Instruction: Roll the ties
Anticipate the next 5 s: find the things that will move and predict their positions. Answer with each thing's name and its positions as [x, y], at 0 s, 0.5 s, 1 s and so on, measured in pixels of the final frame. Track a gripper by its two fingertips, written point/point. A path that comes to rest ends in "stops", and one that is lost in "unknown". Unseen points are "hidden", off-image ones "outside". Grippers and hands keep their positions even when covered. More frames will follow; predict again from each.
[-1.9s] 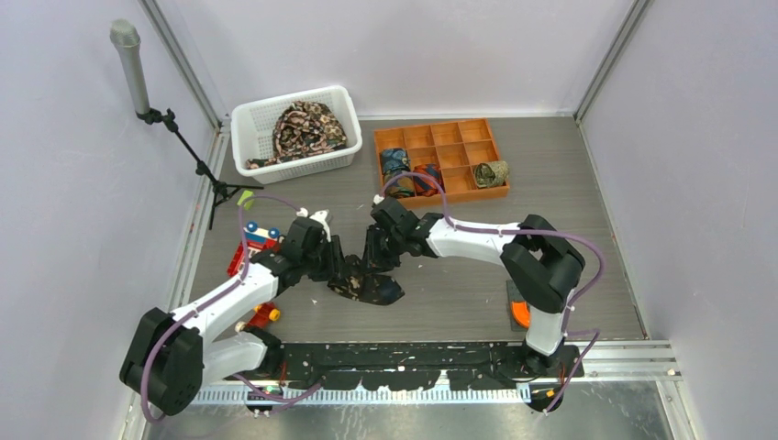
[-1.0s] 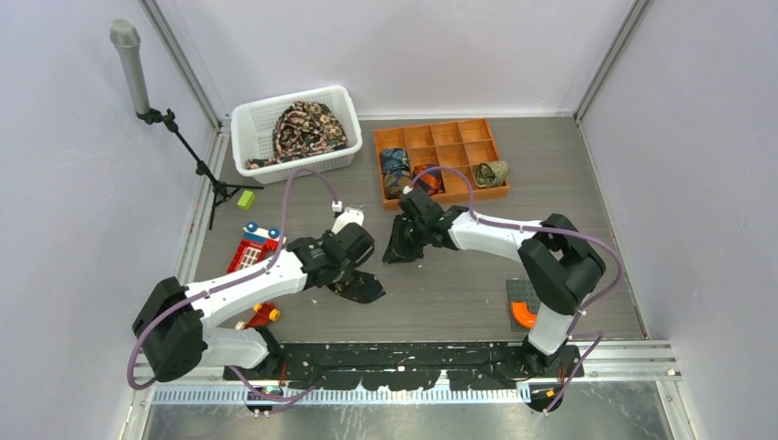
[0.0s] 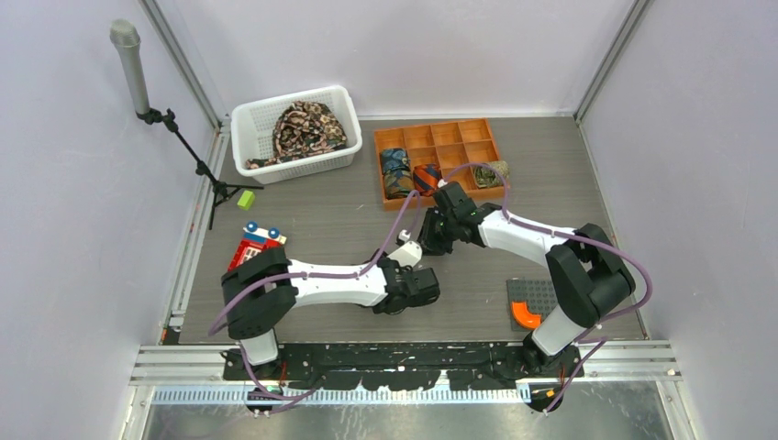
robot's left gripper: [360, 274]/[370, 280] [361, 281]/[377, 291] [361, 280]/[386, 294] [341, 283]/[369, 293] [329, 319]/[341, 320] [349, 315]/[359, 314] [356, 308]/[365, 307] [359, 304]/[367, 303] [357, 304]/[366, 302] [339, 313]/[358, 310] [330, 284]/[363, 288]
robot's right gripper: [413, 251]/[417, 252] [413, 251]/[417, 252] [403, 242]/[407, 243] [395, 238]/[398, 239] [382, 254]/[384, 254] [377, 271]/[377, 271] [370, 279]/[371, 279] [369, 284]/[370, 284] [369, 281]/[369, 281] [378, 267]/[378, 267] [396, 261]/[412, 262]

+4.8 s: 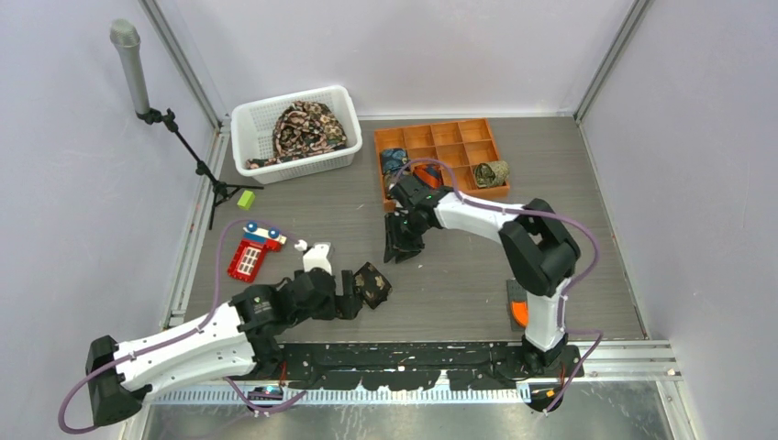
dark floral patterned tie: [371, 286] [371, 286] [372, 286] [372, 287] [372, 288] [373, 289] [371, 291] [371, 293] [375, 294] [381, 290] [404, 238]
robot's left gripper: [329, 301]/[360, 302] [330, 269]/[361, 271] [347, 274]/[372, 269] [351, 289]/[374, 279] [346, 286]/[371, 279] [361, 282]/[383, 278] [362, 287]/[382, 284] [364, 290]/[380, 287] [372, 291]/[379, 290] [376, 291]/[384, 288] [399, 235]/[407, 233]
robot's right gripper: [386, 260]/[396, 260] [413, 284]/[433, 289] [401, 283]/[421, 289] [398, 282]/[416, 288] [397, 283]/[416, 289] [396, 289]/[415, 295] [385, 294]/[398, 299] [383, 296]/[391, 300] [386, 298]/[391, 301] [412, 262]/[425, 267] [481, 226]/[498, 234]

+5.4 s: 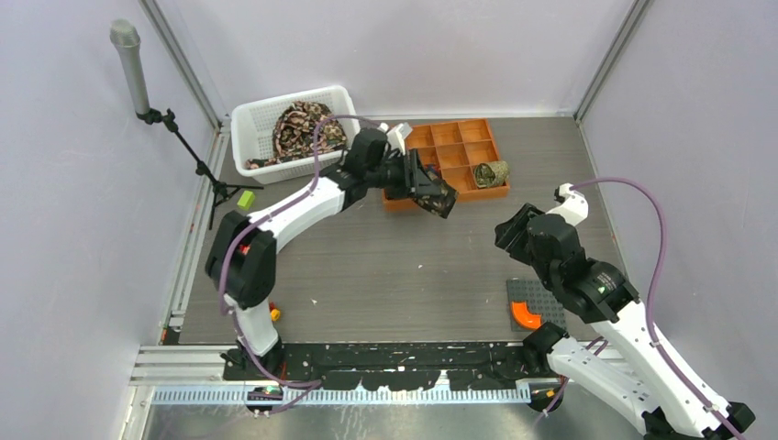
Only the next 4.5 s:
dark floral patterned tie: [435, 196] [447, 184] [456, 181] [458, 180] stops
robot's left gripper: [430, 193]/[439, 191] [449, 175]/[459, 172] [451, 178]/[462, 177] [451, 172]/[462, 174] [452, 173]/[463, 178] [450, 174]/[474, 186] [455, 155]/[484, 170] [419, 129]/[455, 145] [313, 201]/[352, 215] [285, 248]/[323, 258]
robot's right gripper: [499, 227]/[517, 236] [514, 232]/[533, 242] [518, 238]/[536, 247] [515, 240]/[534, 250] [513, 242]/[531, 251] [512, 243]/[529, 251] [515, 230]/[534, 239] [508, 215]/[531, 223] [478, 207]/[511, 217] [467, 206]/[500, 215]

